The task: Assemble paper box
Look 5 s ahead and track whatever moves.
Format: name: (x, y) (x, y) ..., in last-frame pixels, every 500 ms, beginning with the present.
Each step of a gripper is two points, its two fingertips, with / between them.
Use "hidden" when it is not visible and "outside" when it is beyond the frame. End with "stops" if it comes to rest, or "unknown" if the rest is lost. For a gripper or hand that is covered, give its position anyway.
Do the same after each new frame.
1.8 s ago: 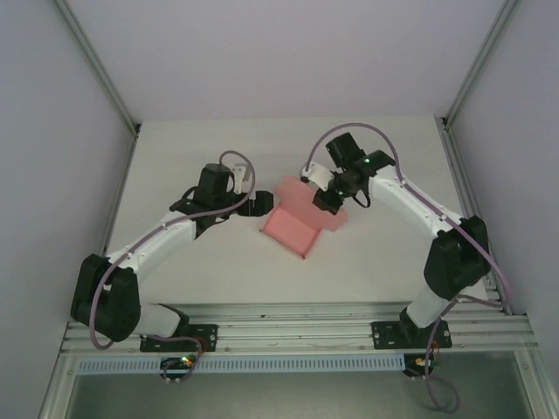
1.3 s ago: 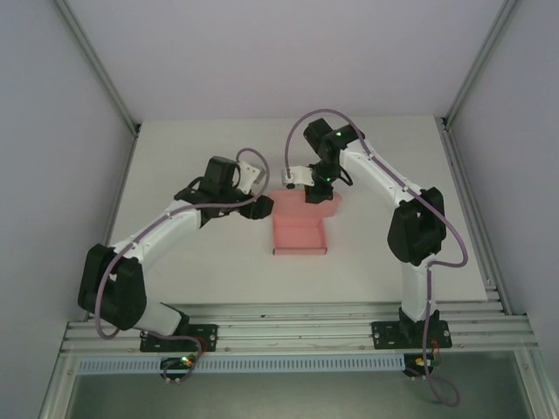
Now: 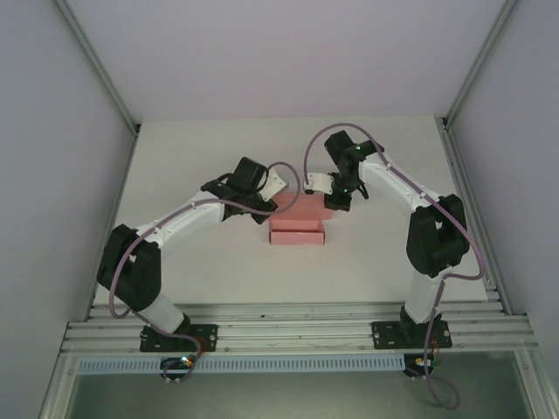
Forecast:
pink paper box: (298, 220) (292, 206) (293, 196) (290, 208) (286, 220) (281, 231) (273, 238) (268, 239) (270, 236) (274, 234) (277, 230)
robot's left gripper: (271, 202)/(271, 203) (270, 183)/(270, 183) (272, 176)/(272, 176) (271, 187)/(271, 187) (264, 209)/(275, 212) (252, 214)/(280, 222) (247, 218)/(274, 225) (218, 236)/(244, 224) (236, 239)/(251, 229) (246, 235)/(255, 229) (251, 226)/(256, 224)
robot's right gripper: (328, 206)/(328, 206) (325, 193)/(325, 193) (318, 181)/(318, 181) (313, 196)/(313, 196) (310, 210)/(311, 210) (305, 218)/(305, 218) (297, 224)/(297, 224) (296, 232)/(296, 232) (297, 241)/(300, 239) (294, 251)/(317, 236) (299, 221)/(327, 211)

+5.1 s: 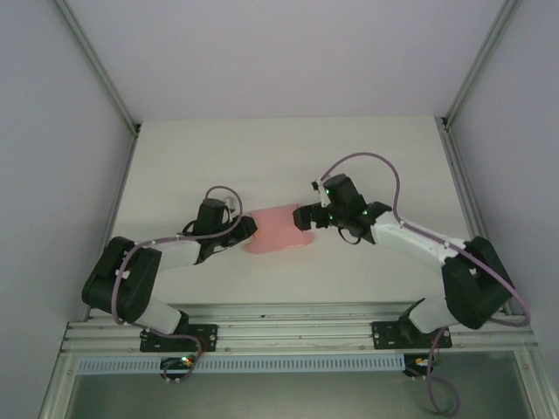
pink paper box: (277, 229) (278, 227) (279, 224) (287, 215) (300, 213) (307, 217) (308, 220) (303, 219) (298, 227) stops
robot's left gripper: (252, 225)/(256, 222) (254, 222)/(256, 220) (256, 219)/(258, 218) (250, 208)/(265, 201) (270, 199)/(294, 222) (278, 201)/(292, 231) (288, 214)/(293, 228) (284, 215)/(289, 228) (281, 222)/(284, 234) (280, 229)/(283, 241) (280, 229)/(282, 241)
robot's right gripper: (298, 216)/(325, 208) (291, 219)/(314, 222) (287, 218)/(298, 222) (294, 213)/(302, 217) (311, 207)/(316, 216) (316, 214)/(320, 226) (318, 216)/(323, 228) (334, 195)/(347, 220) (345, 193)/(366, 188) (320, 215)/(332, 202) (322, 223)/(327, 218)

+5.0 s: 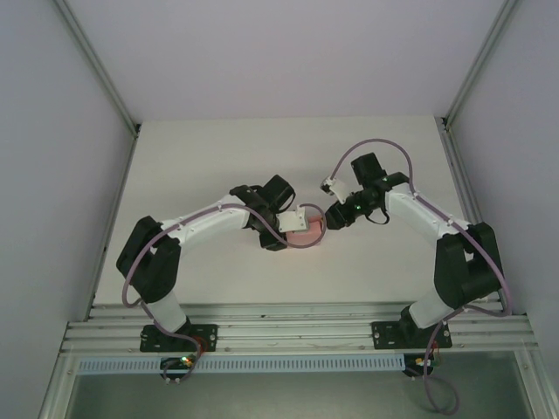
pink paper box: (296, 231) (296, 231) (294, 231) (291, 230) (286, 231) (280, 234) (277, 235) (278, 235) (277, 235) (275, 235) (273, 235)
robot's left gripper: (280, 229)/(282, 241) (280, 230)/(282, 242) (278, 229)/(280, 241) (275, 228)/(278, 240) (271, 226)/(275, 237) (275, 210)/(285, 240) (238, 208)/(263, 231) (235, 220)/(249, 228) (241, 223)/(249, 228) (247, 223)/(247, 223) (244, 222)/(244, 222)
robot's right gripper: (322, 223)/(327, 217) (321, 220)/(321, 220) (315, 218)/(315, 218) (313, 218)/(313, 218) (308, 214)/(308, 214) (300, 217)/(300, 217) (301, 217)/(301, 217) (301, 218)/(301, 218) (301, 218)/(301, 218) (300, 220)/(300, 220) (297, 224)/(297, 224)

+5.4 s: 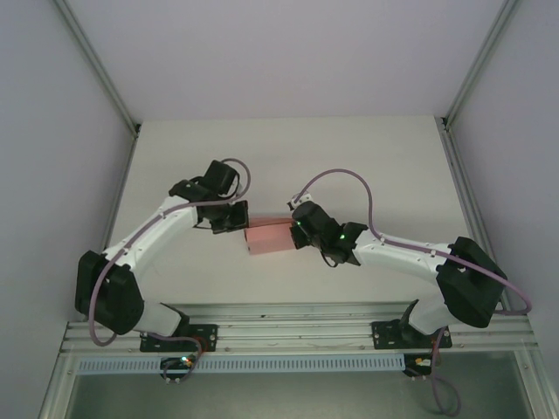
pink paper box: (271, 236) (279, 237) (279, 237) (279, 239) (277, 242) (275, 244) (275, 246) (274, 248) (276, 246) (278, 243) (280, 241)
robot's left gripper: (245, 223)/(245, 223) (252, 226)/(252, 226) (253, 223)/(253, 223) (252, 231)/(267, 234) (239, 224)/(271, 228) (228, 221)/(259, 218) (222, 231)/(251, 222) (229, 240)/(253, 230) (241, 241)/(254, 235) (251, 233)/(252, 232) (253, 229)/(254, 229)
robot's right gripper: (297, 224)/(297, 224) (302, 222)/(302, 222) (303, 220)/(303, 220) (303, 221)/(303, 221) (301, 225)/(303, 224) (295, 230)/(305, 225) (287, 232)/(308, 221) (290, 223)/(306, 219) (295, 231)/(305, 230) (299, 228)/(305, 229) (302, 228)/(306, 228)

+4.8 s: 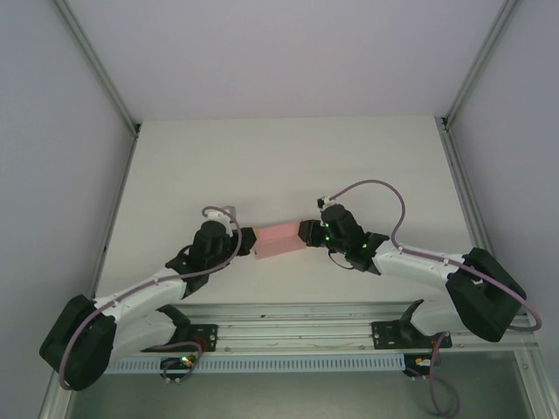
pink paper box: (279, 240) (280, 241) (280, 242) (280, 243) (280, 243) (282, 236) (288, 221) (303, 198) (302, 204) stops
robot's left gripper: (253, 230)/(254, 230) (253, 228)/(255, 228) (245, 217)/(263, 218) (202, 199)/(233, 192) (187, 210)/(216, 199) (182, 214)/(212, 203) (183, 217)/(212, 205) (182, 217)/(211, 205) (182, 220)/(211, 208) (179, 214)/(209, 203) (162, 203)/(195, 199)
robot's right gripper: (301, 228)/(306, 229) (303, 229)/(308, 229) (300, 224)/(313, 225) (285, 222)/(303, 200) (281, 251)/(269, 220) (280, 248)/(272, 233) (285, 228)/(282, 216) (298, 201)/(299, 187) (299, 225)/(299, 196) (316, 201)/(335, 172) (368, 207)/(398, 201)

